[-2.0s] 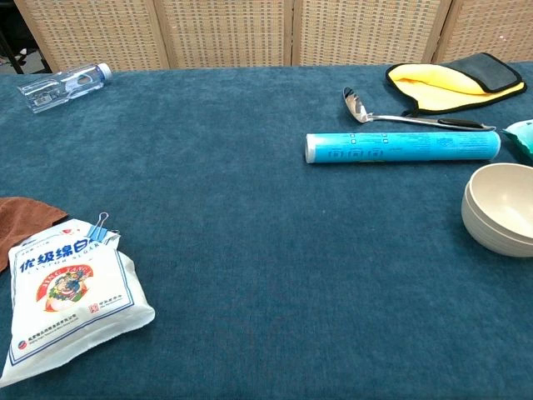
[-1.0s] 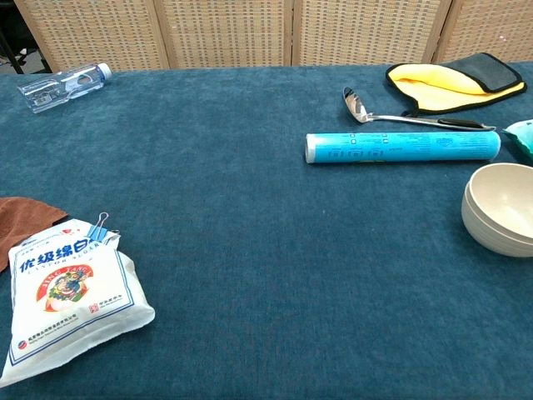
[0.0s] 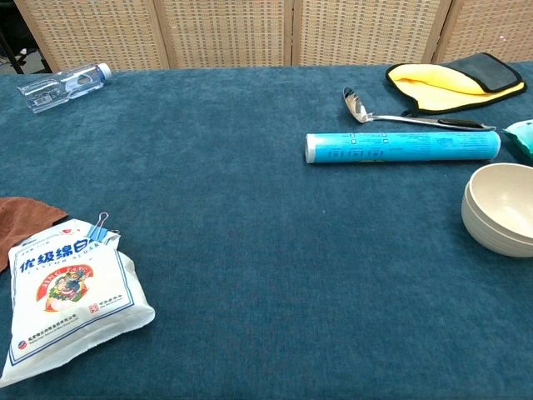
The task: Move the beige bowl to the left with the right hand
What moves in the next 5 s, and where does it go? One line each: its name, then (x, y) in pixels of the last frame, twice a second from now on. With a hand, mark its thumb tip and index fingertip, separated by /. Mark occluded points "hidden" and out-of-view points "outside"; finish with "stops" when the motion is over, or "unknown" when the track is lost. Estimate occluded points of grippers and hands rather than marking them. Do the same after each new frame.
black and silver robot hand: outside outside outside (531, 238)/(531, 198) (531, 245)/(531, 207) (531, 248)/(531, 214) outside outside outside outside outside

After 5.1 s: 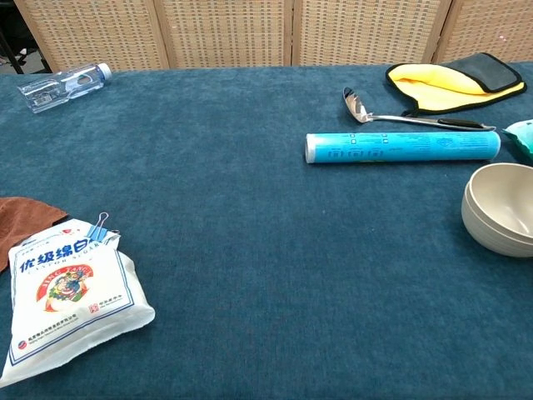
beige bowl: (518, 207) (518, 207) (518, 207) (518, 207) (518, 207) (518, 206) (519, 205) (520, 205) (520, 205) (518, 204) (507, 198)
black and silver robot hand: outside (531, 261)/(531, 230) (531, 259)/(531, 235) (531, 256)/(524, 233) (531, 252)/(521, 232) (531, 249)/(522, 231) (531, 248)/(525, 230) (531, 248)/(530, 232) (531, 246)/(531, 231) (531, 232)/(531, 216) (531, 210)/(531, 193)

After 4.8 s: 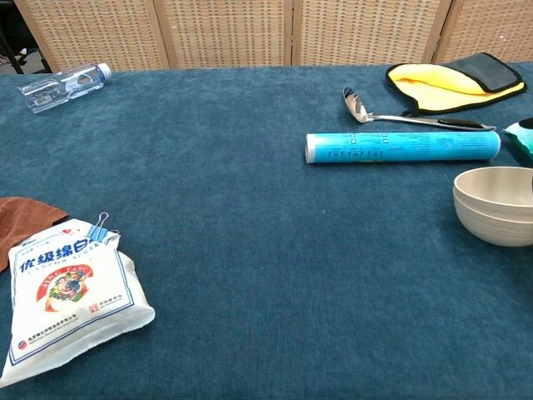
beige bowl: (509, 202) (504, 191) (503, 157) (480, 140) (440, 155) (416, 172) (401, 191) (404, 210) (415, 226) (421, 237) (422, 245)
black and silver robot hand: (531, 217)/(531, 200) (531, 200)/(531, 182) (531, 168)/(531, 152) (518, 152)/(520, 137) (472, 168)/(473, 151) (443, 186)/(444, 168) (427, 205)/(429, 188) (425, 224)/(428, 206) (431, 239)/(434, 218) (439, 244)/(438, 217) (452, 229)/(448, 196)

